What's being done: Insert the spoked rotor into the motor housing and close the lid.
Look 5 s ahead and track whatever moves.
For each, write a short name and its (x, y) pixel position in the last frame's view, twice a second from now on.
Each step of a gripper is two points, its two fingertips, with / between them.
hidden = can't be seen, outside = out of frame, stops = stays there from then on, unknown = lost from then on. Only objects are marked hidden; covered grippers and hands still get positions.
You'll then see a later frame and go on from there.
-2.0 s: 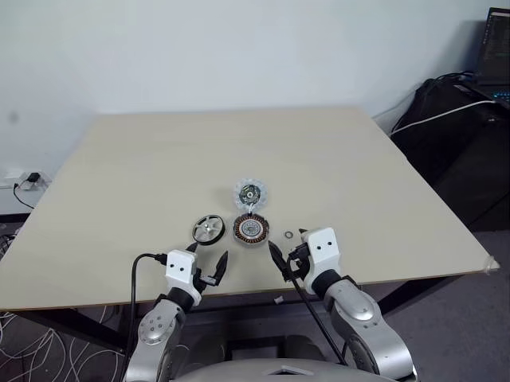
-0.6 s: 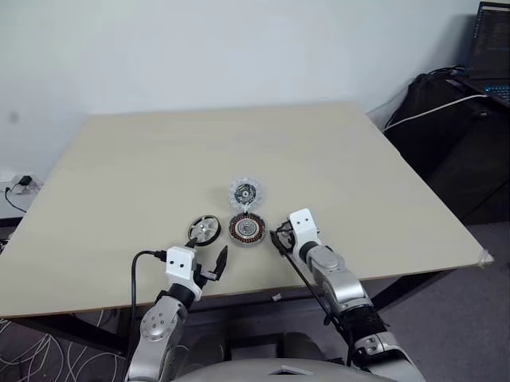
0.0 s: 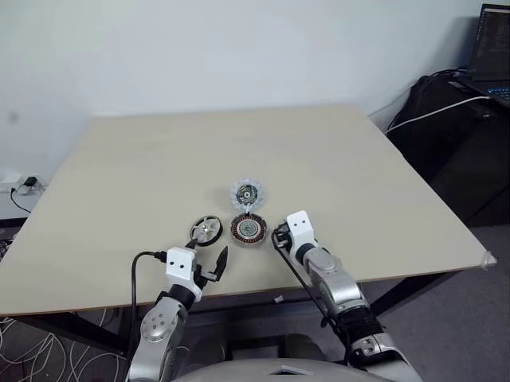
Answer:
right gripper: (281, 232)/(288, 231) (286, 226)/(291, 224) (253, 224)/(258, 222) (244, 228)/(249, 226) (240, 228)/(250, 224) (255, 228)/(260, 225) (246, 230)/(250, 228) (247, 230)/(251, 227) (249, 229)/(253, 227) (246, 228)/(250, 225) (242, 226)/(246, 224)

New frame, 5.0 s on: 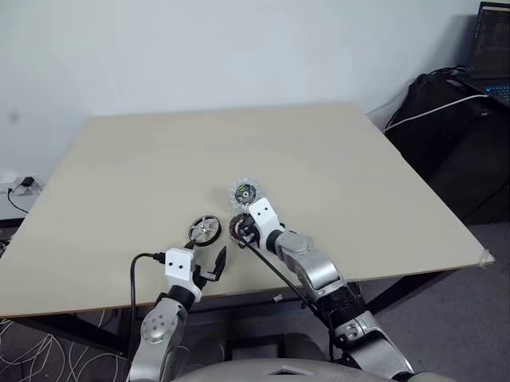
left gripper: (195, 240)/(226, 246) (192, 239)/(221, 243) (185, 238)/(211, 235) (187, 239)/(207, 231) (193, 237)/(208, 228) (200, 237)/(211, 227) (210, 237)/(220, 228) (204, 234)/(211, 225) (205, 232)/(211, 223) (212, 230)/(218, 222) (213, 228)/(217, 220)
right gripper: (242, 226)/(246, 224) (246, 228)/(250, 226) (256, 229)/(260, 227) (260, 230)/(264, 228) stops

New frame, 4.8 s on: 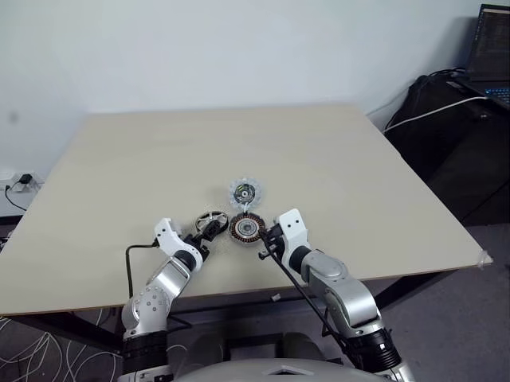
spoked rotor: (212, 224) (213, 223) (213, 223) (208, 220) (197, 213) (217, 217) (237, 221) (249, 224) (248, 225) stops
left gripper: (214, 228)/(218, 220) (213, 227)/(217, 219) (212, 228)/(215, 221) (206, 229)/(208, 223) (194, 225)/(196, 219) (212, 229)/(214, 224) (231, 234)/(231, 228) (241, 236)/(242, 230) (239, 232)/(241, 224) (235, 227)/(238, 217) (221, 239)/(224, 231)

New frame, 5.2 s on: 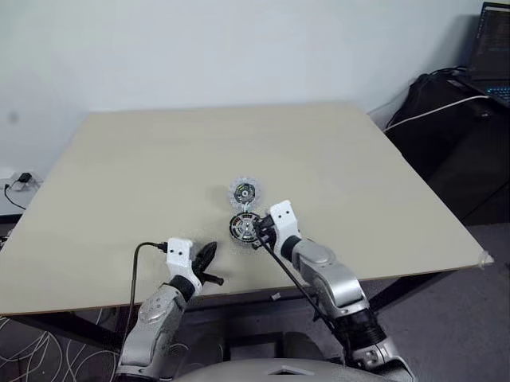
motor housing with copper coils: (247, 230) (245, 230) (245, 230) (245, 230) (246, 230) (246, 230) (245, 233) (247, 236) (249, 236) (255, 237) (251, 239)
grey lid with circuit board: (245, 194) (244, 194) (244, 194) (244, 194) (244, 194) (243, 195) hidden hidden hidden (288, 220) hidden
left gripper: (214, 247)/(216, 242) (220, 247)/(222, 242) (224, 246)/(227, 240) (227, 246)/(229, 241) (227, 248)/(229, 243) (228, 248)/(230, 243) (229, 248)/(231, 242) (230, 247)/(231, 242) (230, 247)/(232, 241) (230, 249)/(232, 243) (230, 251)/(232, 245)
right gripper: (253, 224)/(257, 221) (238, 216)/(243, 214) (249, 228)/(252, 217) (248, 236)/(249, 220) (243, 238)/(246, 220) (243, 239)/(246, 218) (241, 240)/(246, 220) (239, 241)/(247, 223) (237, 238)/(248, 222) (243, 238)/(250, 223) (237, 237)/(244, 224)

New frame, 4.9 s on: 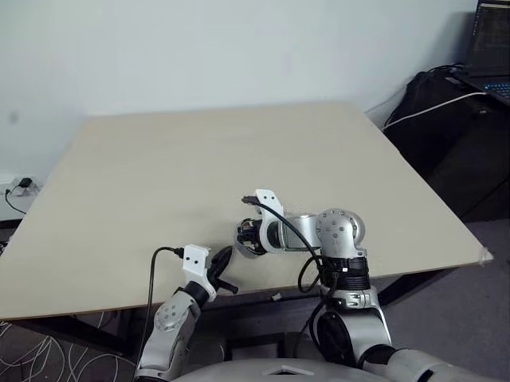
grey lid with circuit board: hidden (282, 228) (278, 226) (280, 225) (283, 225) (282, 224) (272, 219) (255, 226) (246, 230) (250, 229) (254, 228)
right gripper: (238, 238)/(245, 224) (231, 229)/(237, 223) (219, 220)/(224, 214) (235, 162)/(245, 157) (296, 199)/(304, 192) (286, 234)/(292, 227) (268, 234)/(275, 227) (244, 226)/(250, 218) (233, 222)/(239, 215) (264, 223)/(270, 215) (259, 235)/(265, 229)

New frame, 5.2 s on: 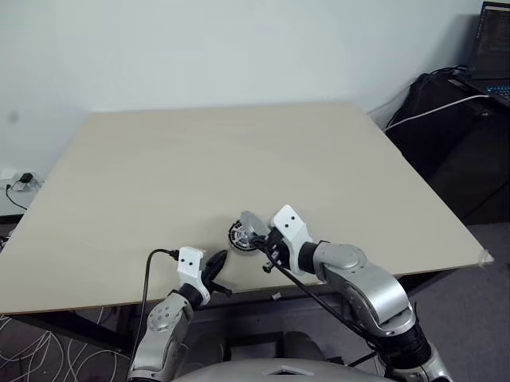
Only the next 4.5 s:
right gripper: (250, 241)/(256, 236) (248, 241)/(254, 236) (240, 246)/(245, 241) (237, 250)/(242, 246) (253, 238)/(257, 234) (247, 239)/(252, 235) (244, 232)/(253, 224) (240, 236)/(252, 219) stops

